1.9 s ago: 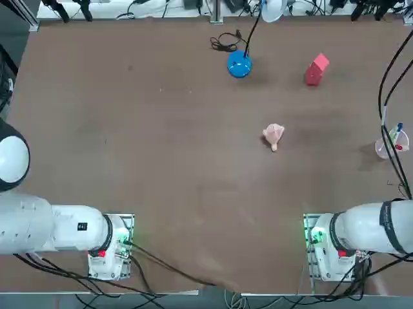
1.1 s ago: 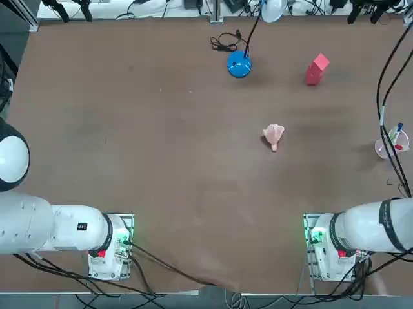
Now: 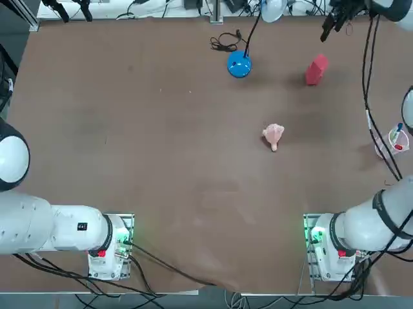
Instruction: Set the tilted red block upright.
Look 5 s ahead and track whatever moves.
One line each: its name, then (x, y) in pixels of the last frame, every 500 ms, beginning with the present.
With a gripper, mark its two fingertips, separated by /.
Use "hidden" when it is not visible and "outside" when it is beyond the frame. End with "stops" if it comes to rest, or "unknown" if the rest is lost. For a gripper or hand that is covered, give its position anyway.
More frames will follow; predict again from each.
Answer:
right gripper: (323, 41)/(337, 31) (321, 51)/(332, 39) (320, 56)/(330, 44) (319, 61)/(328, 48) (317, 65)/(327, 53) (316, 67)/(326, 55) (315, 69)/(325, 56) (315, 70)/(325, 58) (315, 71)/(325, 58) (316, 68)/(327, 57) (316, 64)/(329, 56)

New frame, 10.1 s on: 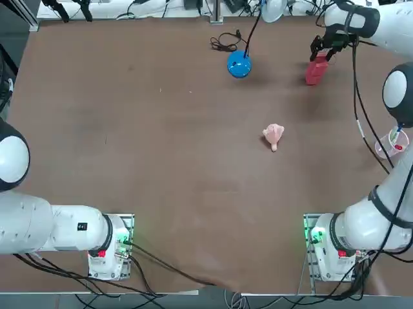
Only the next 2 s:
right gripper: (312, 61)/(327, 60) (315, 53)/(330, 53) (322, 37)/(339, 36) (329, 22)/(343, 22) (331, 15)/(342, 16)

